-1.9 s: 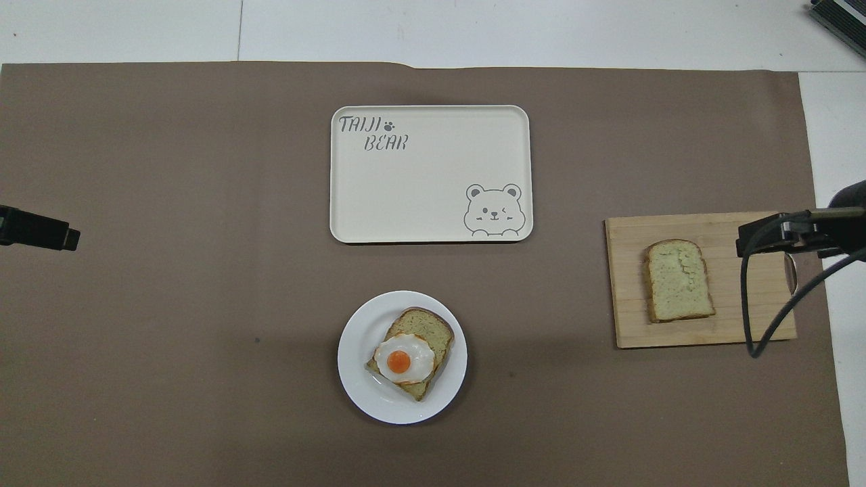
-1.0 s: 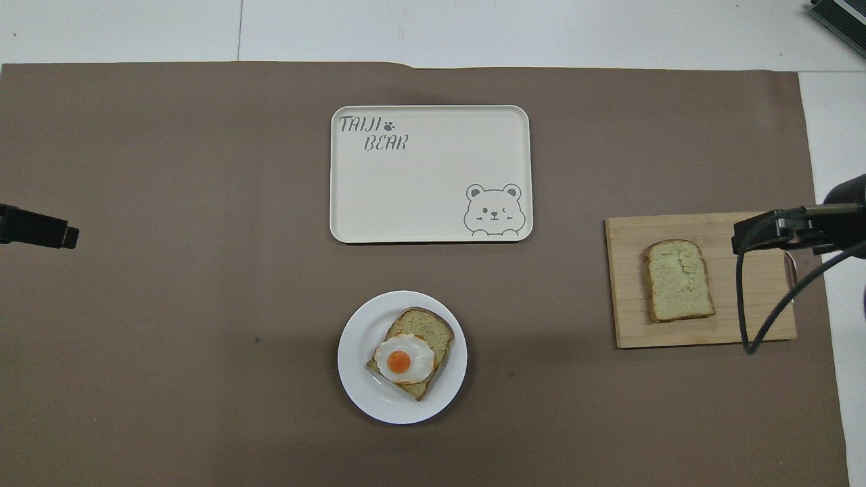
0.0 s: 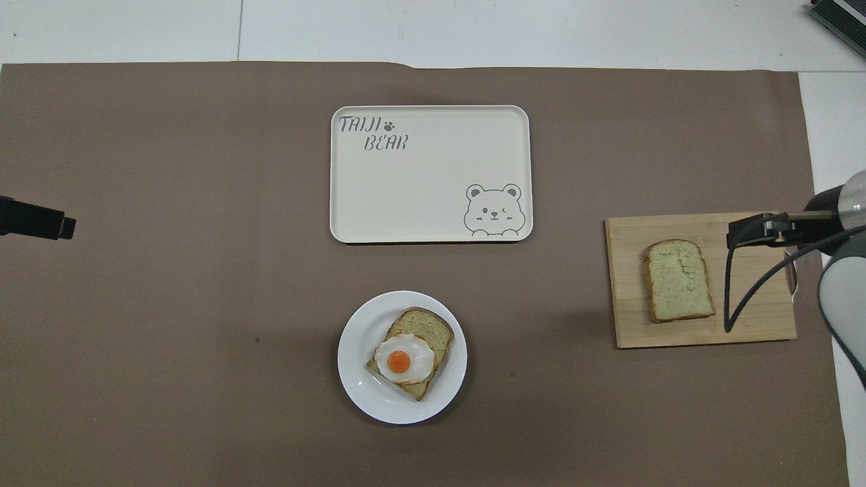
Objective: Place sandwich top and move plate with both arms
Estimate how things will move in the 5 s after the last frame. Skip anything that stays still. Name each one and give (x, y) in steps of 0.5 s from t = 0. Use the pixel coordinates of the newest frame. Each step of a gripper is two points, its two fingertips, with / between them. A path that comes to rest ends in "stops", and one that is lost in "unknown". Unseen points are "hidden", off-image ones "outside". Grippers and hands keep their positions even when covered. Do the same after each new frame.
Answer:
plain bread slice: (679, 280) (679, 280) (679, 280) (679, 280) (679, 280) (690, 271) (642, 275) (542, 304) (473, 331) (422, 358) (407, 344)
left gripper: (74, 229)/(69, 230) (74, 229)/(69, 230) (59, 229)/(54, 229) (52, 228)/(47, 229) stops
right gripper: (727, 237)/(733, 242) (716, 245)/(723, 251) (692, 263)/(701, 267) (688, 266)/(696, 271) (690, 271)/(694, 273) (710, 259)/(712, 262) (663, 261)/(666, 265) (564, 288)/(567, 292) (493, 319)/(496, 323) (437, 349)/(441, 352) (425, 336)/(429, 339)

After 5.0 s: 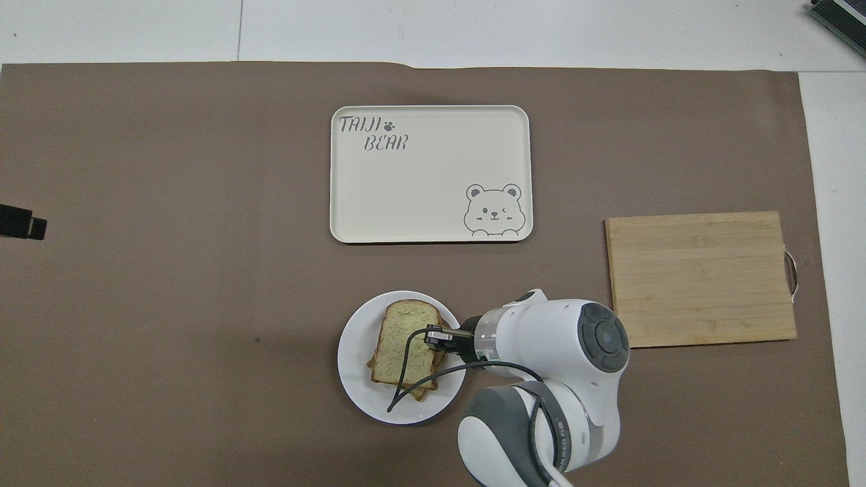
left gripper: (46, 230)/(41, 230) (46, 230)/(41, 230) (46, 230)/(41, 230) (46, 230)/(41, 230) (46, 230)/(41, 230) (51, 231)/(45, 231) (58, 232)/(53, 232) (158, 255)/(151, 255) (261, 297)/(252, 297) (321, 325)/(311, 325) (351, 337)/(343, 337)
right gripper: (425, 337)/(429, 340) (429, 316)/(437, 324) (477, 279)/(484, 286) (593, 242)/(599, 248) (710, 228)/(716, 234) (740, 231)/(745, 237) stops

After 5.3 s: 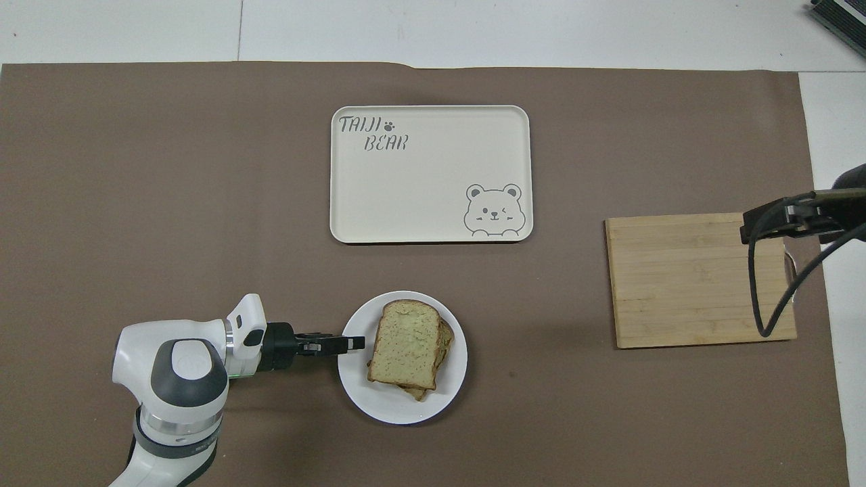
plain bread slice: (406, 344) (405, 337) (375, 284) (369, 195) (396, 148) (408, 154) stops
round white plate: (402, 357) (402, 354) (381, 305) (375, 215) (399, 167) (411, 173) stops
bread slice with fried egg: (411, 353) (413, 349) (391, 298) (386, 206) (407, 159) (417, 164) stops
left gripper: (365, 342)/(359, 342) (359, 340)/(356, 341) (333, 299)/(331, 300) (329, 221)/(326, 223) (355, 175)/(352, 178) (368, 178)/(365, 181) (371, 167)/(366, 171) (327, 139)/(320, 144) (258, 121)/(250, 125) (146, 136)/(137, 138) (69, 182)/(62, 183)

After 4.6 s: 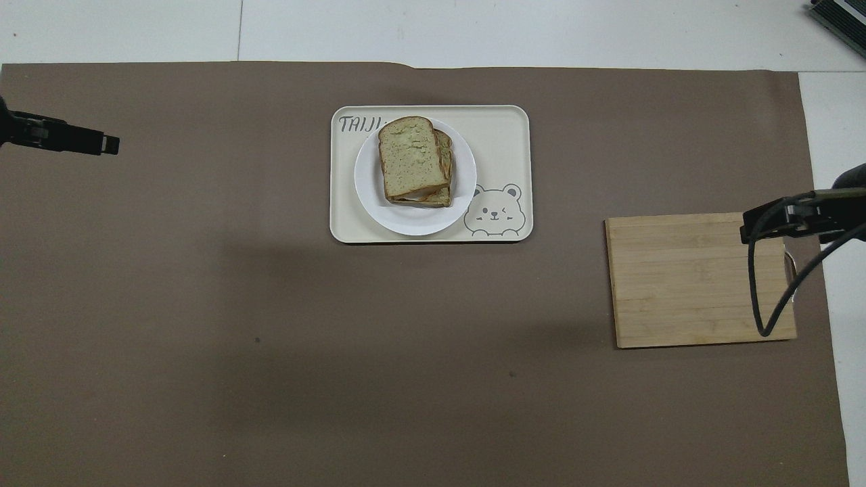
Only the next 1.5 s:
left gripper: (119, 145)/(111, 146) (52, 196)/(45, 196) (40, 227)/(34, 227) (46, 239)/(41, 239)

